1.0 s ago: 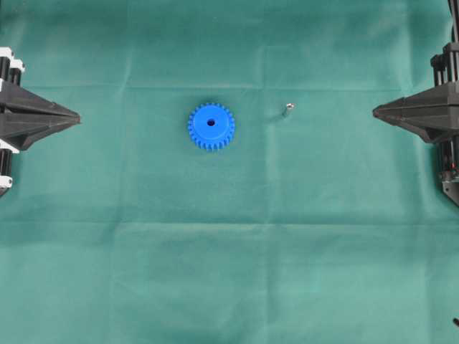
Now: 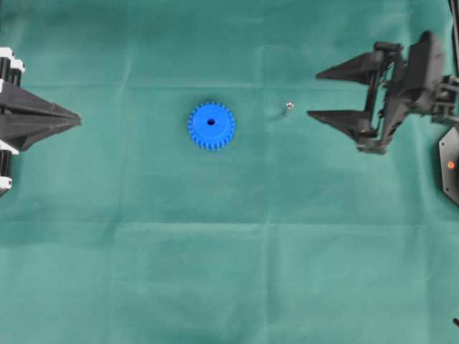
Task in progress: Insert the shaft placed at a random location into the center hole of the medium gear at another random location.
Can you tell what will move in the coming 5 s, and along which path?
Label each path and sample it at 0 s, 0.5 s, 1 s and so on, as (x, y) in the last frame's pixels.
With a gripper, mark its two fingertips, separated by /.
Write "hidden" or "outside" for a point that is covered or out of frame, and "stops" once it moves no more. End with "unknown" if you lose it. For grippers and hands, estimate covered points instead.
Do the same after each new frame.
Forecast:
small metal shaft: (288, 110) (288, 110) (288, 110) (288, 110) (288, 101) (294, 95) (277, 98) (224, 104) (206, 108) (207, 112) (209, 117)
robot's right gripper: (305, 113)/(313, 73) (284, 116)/(293, 80) (280, 119)/(289, 86) (284, 105)/(285, 100) (286, 96)/(287, 90) (292, 90)/(294, 83) (273, 93)/(274, 87) (216, 101)/(217, 94) (198, 105)/(199, 99) (199, 110)/(200, 103) (202, 115)/(202, 109)

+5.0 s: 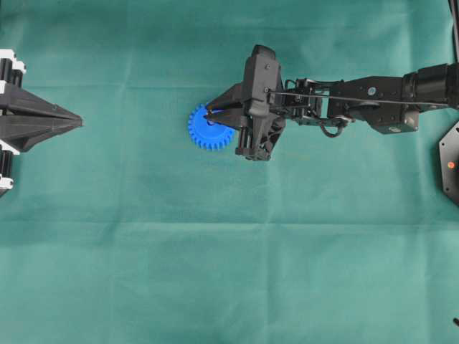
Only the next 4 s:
robot's right gripper: (202, 115)/(202, 109) (202, 119)/(203, 113) (203, 122)/(204, 116) (203, 122)/(204, 115) (199, 138)/(205, 98) (194, 124)/(200, 80) (215, 126)/(221, 82) (261, 128)/(267, 83) (273, 130)/(279, 84)

